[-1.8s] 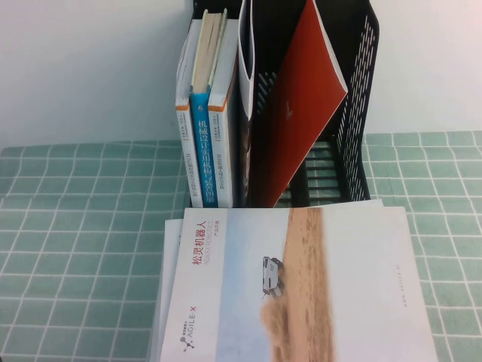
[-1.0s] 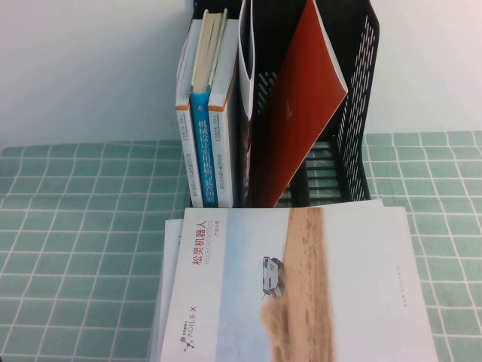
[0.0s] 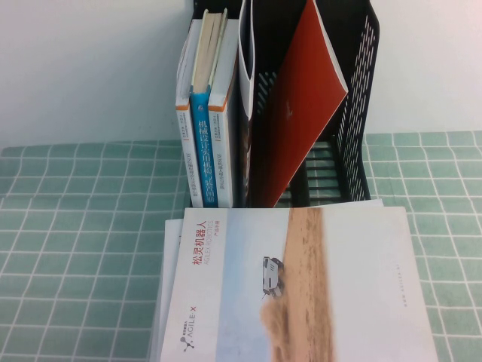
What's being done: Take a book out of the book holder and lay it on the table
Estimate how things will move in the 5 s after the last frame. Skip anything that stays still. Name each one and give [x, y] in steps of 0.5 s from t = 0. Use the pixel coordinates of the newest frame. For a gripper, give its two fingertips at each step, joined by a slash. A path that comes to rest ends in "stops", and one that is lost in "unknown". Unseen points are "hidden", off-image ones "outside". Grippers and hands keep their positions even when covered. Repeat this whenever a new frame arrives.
robot's left gripper: outside outside outside outside outside outside outside [69, 205]/[69, 205] [194, 103]/[194, 103] [278, 185]/[278, 185] [236, 245]/[236, 245]

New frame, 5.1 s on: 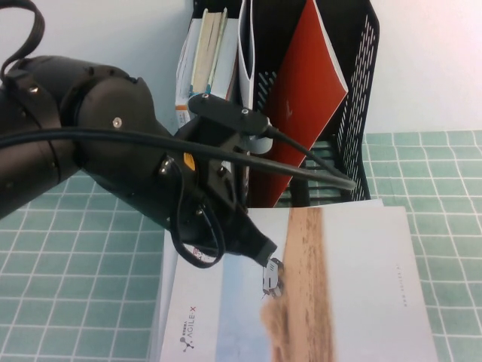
red and white booklet: [296, 108] [296, 108] [296, 108] [296, 108] [296, 108] [296, 108] [296, 108] [295, 105] [311, 86] [336, 98] [335, 175]
robot's left gripper: [244, 243]/[244, 243] [294, 126]/[294, 126] [297, 122]/[297, 122] [296, 131]/[296, 131] [297, 122]/[297, 122] [305, 133]/[305, 133] [305, 119]/[305, 119] [280, 115]/[280, 115] [267, 96]/[267, 96] [183, 91]/[183, 91] [130, 104]/[130, 104]
robot's right gripper: outside [476, 239]/[476, 239] [416, 189]/[416, 189] outside [478, 142]/[478, 142] [340, 182]/[363, 164] [309, 142]/[332, 129] [301, 105]/[306, 103] [323, 37]/[324, 37] outside [337, 172]/[338, 170]

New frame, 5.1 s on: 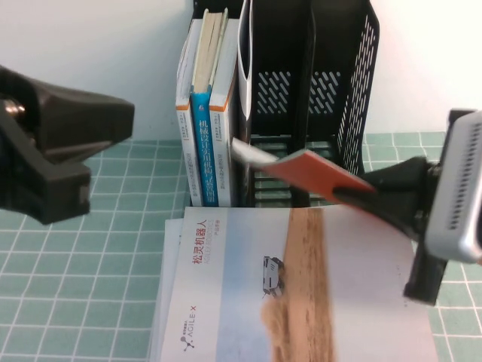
red and white booklet: [335, 189] [297, 247] [294, 267] [297, 278] stops
robot's left gripper: [136, 119]/[136, 119] [179, 167]/[179, 167] [184, 204]/[184, 204] [173, 210]/[173, 210] [117, 268]/[117, 268] [90, 288]/[90, 288] [89, 342]/[89, 342] [92, 345]/[92, 345] [1, 329]/[1, 329] outside outside
robot's right gripper: [332, 189]/[332, 187] [243, 285]/[244, 283] [220, 334]/[224, 314] outside/[157, 331] [409, 85]/[409, 85] outside outside outside stops

